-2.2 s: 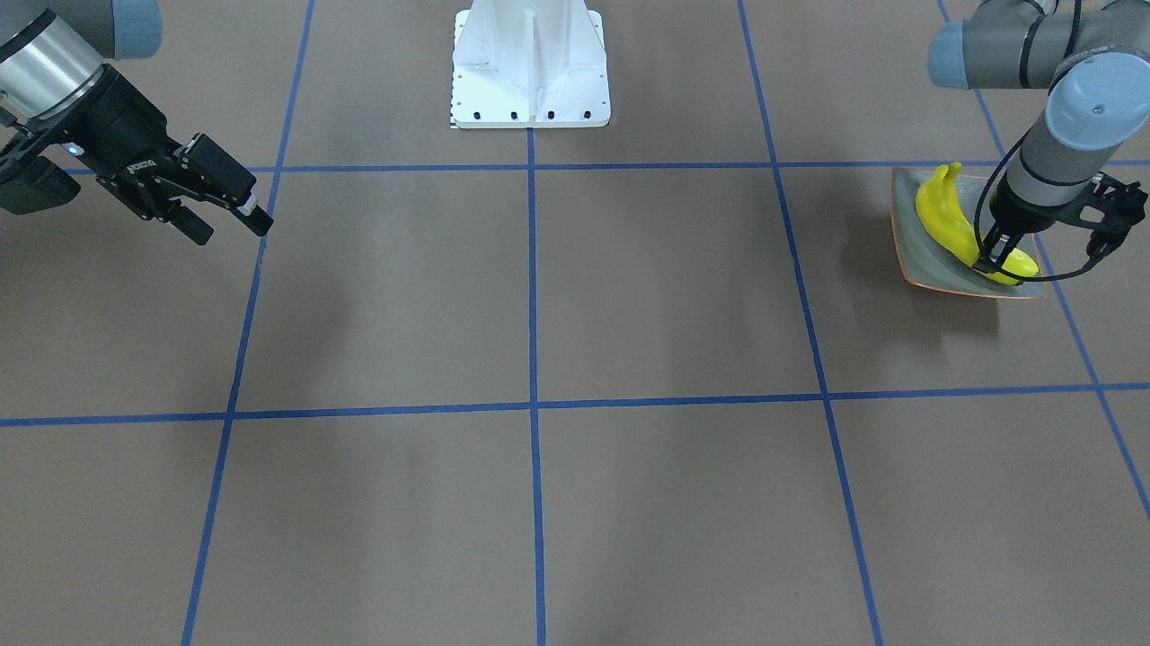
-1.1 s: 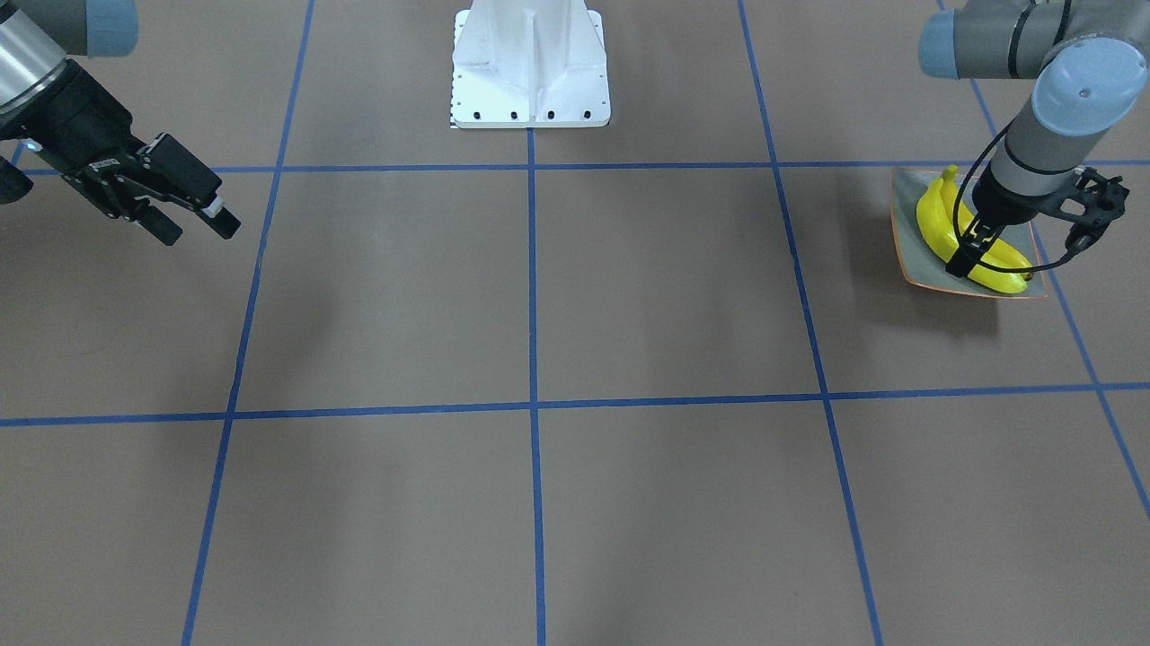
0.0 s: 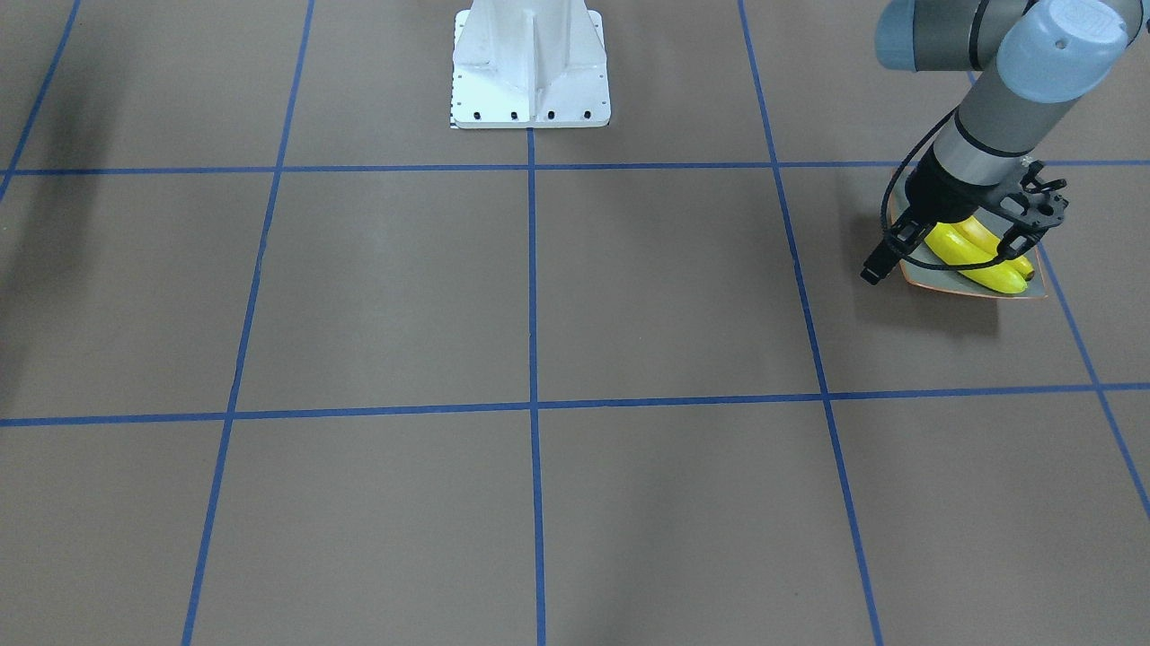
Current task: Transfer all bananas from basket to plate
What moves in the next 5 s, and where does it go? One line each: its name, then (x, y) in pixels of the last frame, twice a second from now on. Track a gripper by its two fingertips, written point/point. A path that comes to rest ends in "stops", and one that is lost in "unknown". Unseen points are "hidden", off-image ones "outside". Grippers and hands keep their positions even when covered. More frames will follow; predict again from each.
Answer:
yellow banana: hidden hidden hidden hidden hidden hidden hidden (151, 312) (233, 290) (388, 249) (467, 230)
robot's left gripper: (906, 240)/(868, 279) (900, 241)/(862, 280) (887, 235)/(849, 273) (884, 235)/(846, 274) (883, 235)/(845, 274) (879, 234)/(842, 273) (838, 248)/(797, 284) (765, 275)/(735, 313) (659, 275)/(630, 317) (580, 262)/(541, 296) (548, 246)/(504, 276)
robot's right gripper: outside outside outside outside outside outside outside (2, 263)/outside (305, 239)/(275, 249) (432, 187)/(403, 201) (483, 170)/(453, 187)

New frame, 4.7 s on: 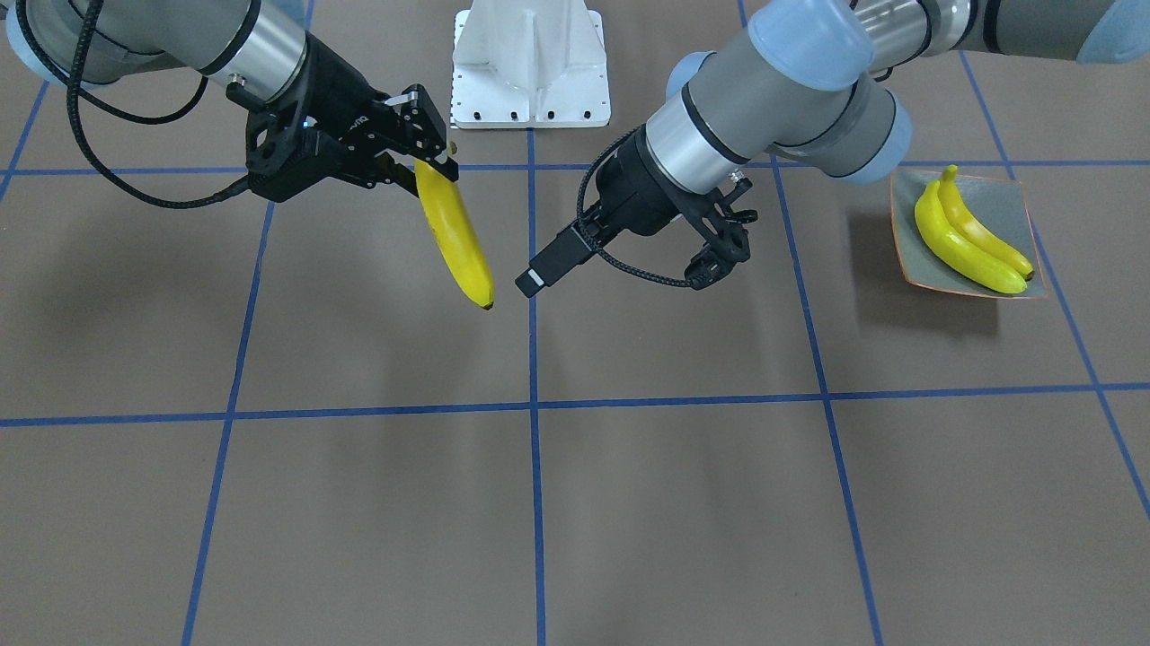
yellow banana: (453, 231) (477, 228) (501, 225) (507, 217) (523, 215) (573, 215) (686, 207) (800, 199) (858, 205) (902, 214) (945, 224)
robot's left gripper: (565, 256)/(523, 289) (539, 241)/(496, 270) (526, 235)/(488, 260) (513, 241)/(490, 256) (512, 240)/(492, 253) (598, 262)/(585, 277) (760, 267)/(746, 281) (838, 228)/(820, 244) (896, 225)/(876, 243) (942, 223)/(920, 240) (970, 246)/(949, 264)
robot's right gripper: (458, 176)/(429, 191) (492, 173)/(462, 190) (508, 169)/(477, 187) (514, 157)/(484, 176) (517, 146)/(481, 171) (464, 157)/(405, 198) (362, 193)/(307, 228) (285, 231)/(229, 260) (264, 243)/(208, 269) stops

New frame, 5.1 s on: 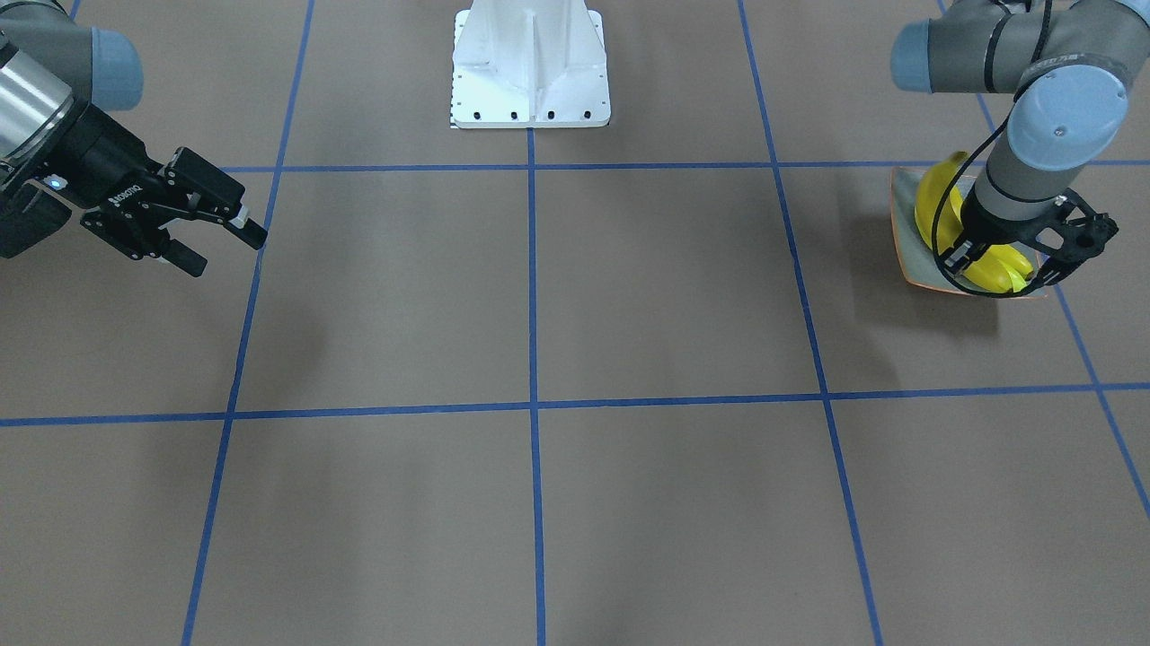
robot's left gripper: (974, 253)/(952, 271) (978, 269)/(958, 288) (985, 265)/(966, 284) (987, 264)/(967, 284) (991, 259)/(966, 284) (980, 245)/(935, 285) (927, 249)/(880, 284) (901, 253)/(854, 289) (896, 255)/(850, 292) (891, 255)/(846, 292) (883, 252)/(838, 288)
robot's right gripper: (264, 246)/(207, 271) (265, 240)/(209, 267) (265, 236)/(209, 263) (265, 234)/(209, 262) (260, 231)/(204, 259) (177, 234)/(122, 258) outside outside outside outside outside

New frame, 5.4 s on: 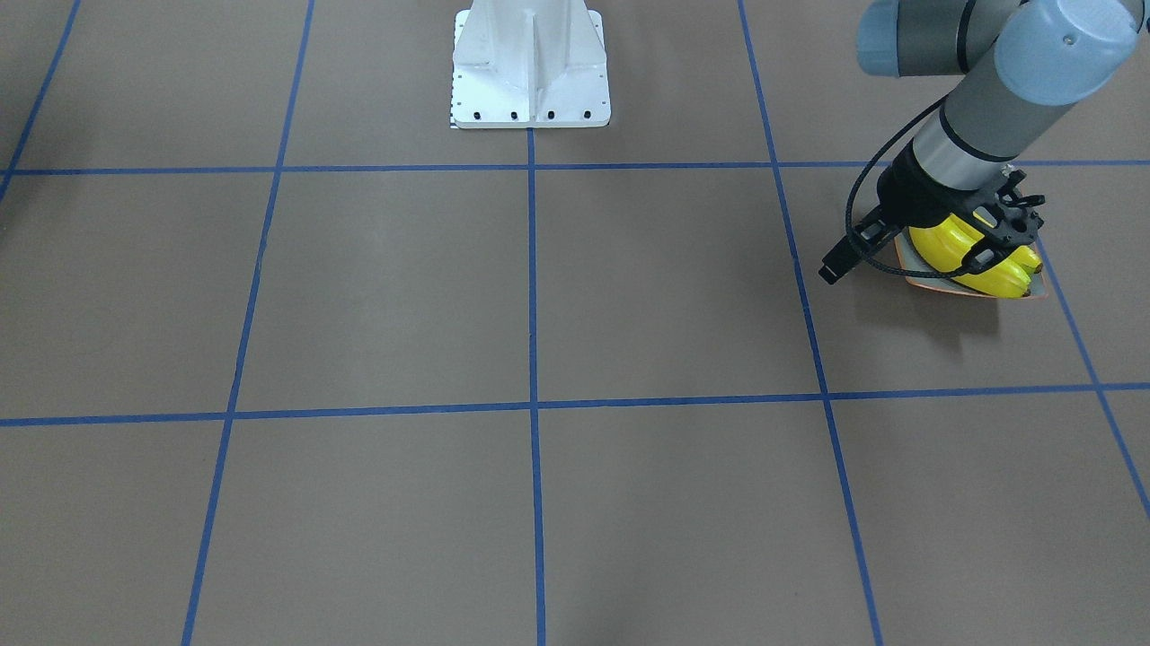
yellow banana: hidden hidden hidden hidden hidden hidden hidden (305, 257) (413, 236) (472, 233) (510, 238)
robot's left gripper: (872, 243)/(826, 278) (872, 244)/(827, 278) (873, 243)/(827, 279) (873, 243)/(827, 279) (868, 243)/(822, 278) (854, 248)/(808, 281) (804, 284)/(769, 314) (715, 294)/(684, 322) (632, 264)/(592, 287) (596, 251)/(552, 273) (577, 238)/(533, 259)
robot's right gripper: outside outside outside outside outside outside (32, 273)/(1, 291) (321, 231)/(293, 247) (435, 204)/(408, 223) (494, 190)/(467, 211) (540, 209)/(511, 229)

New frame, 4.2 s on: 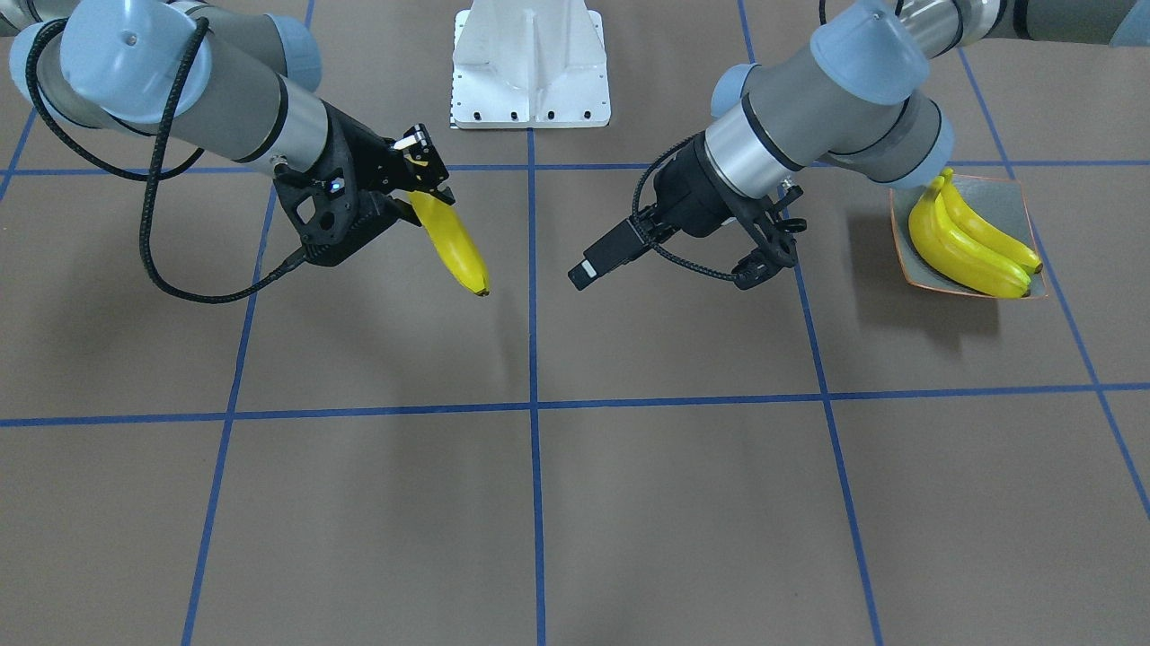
yellow banana: (446, 230) (484, 235) (522, 240) (542, 238) (544, 229) (544, 221) (600, 228) (674, 239) (749, 251) (829, 241) (909, 230)
robot's left gripper: (616, 260)/(574, 282) (588, 246)/(544, 268) (575, 235)/(531, 256) (571, 233)/(530, 253) (568, 235)/(528, 253) (561, 241)/(529, 256) (555, 242)/(533, 252) (617, 263)/(602, 276) (771, 278)/(760, 294) (871, 237)/(855, 258) (949, 227)/(931, 250)
robot's right gripper: (453, 198)/(426, 217) (513, 194)/(485, 214) (543, 211)/(515, 231) (546, 204)/(518, 224) (548, 194)/(521, 215) (552, 185)/(526, 206) (551, 184)/(523, 207) (463, 186)/(410, 233) (327, 228)/(278, 266) (214, 259)/(165, 293) (176, 265)/(127, 296)

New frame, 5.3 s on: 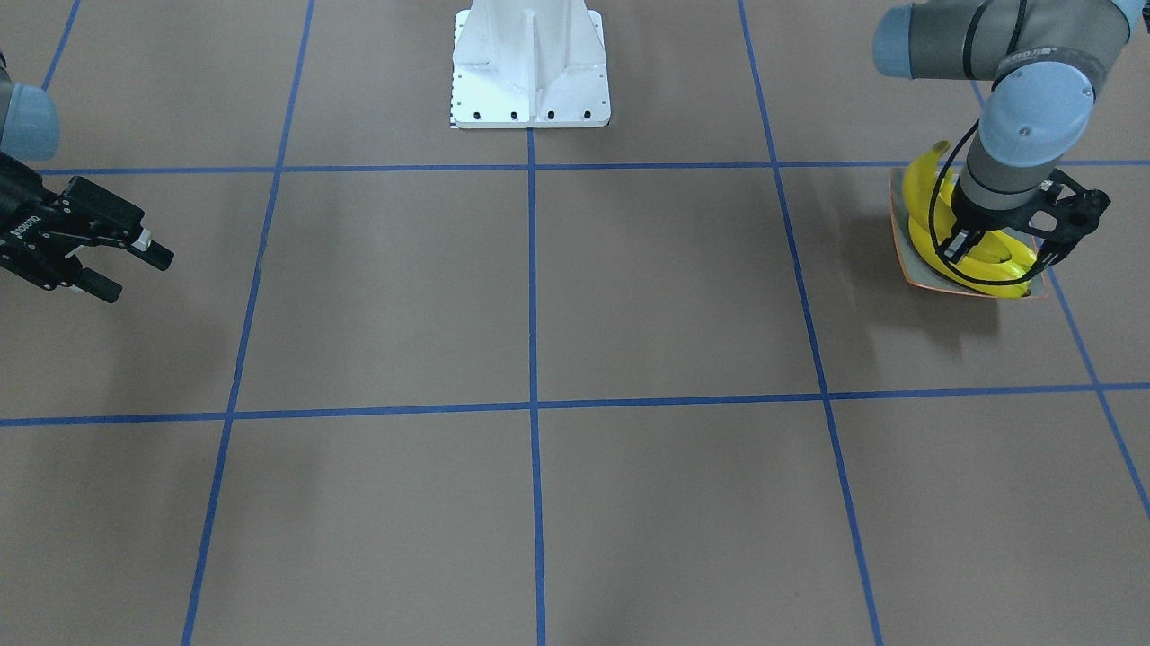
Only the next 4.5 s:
yellow banana: (951, 224) (961, 233) (967, 239) (971, 243) (974, 245) (974, 241) (972, 242) stops
robot's left gripper: (972, 231)/(953, 254) (990, 243)/(971, 267) (981, 277)/(963, 301) (995, 279)/(977, 302) (997, 275)/(980, 299) (995, 271)/(979, 296) (996, 267)/(979, 293) (1004, 250)/(968, 303) (993, 244)/(948, 291) (1017, 247)/(953, 273)
robot's right gripper: (170, 266)/(122, 297) (169, 262)/(120, 293) (166, 255)/(117, 287) (166, 253)/(117, 285) (164, 253)/(116, 284) (161, 250)/(113, 281) (157, 247)/(110, 279) (152, 245)/(105, 276) (65, 263)/(19, 289) outside

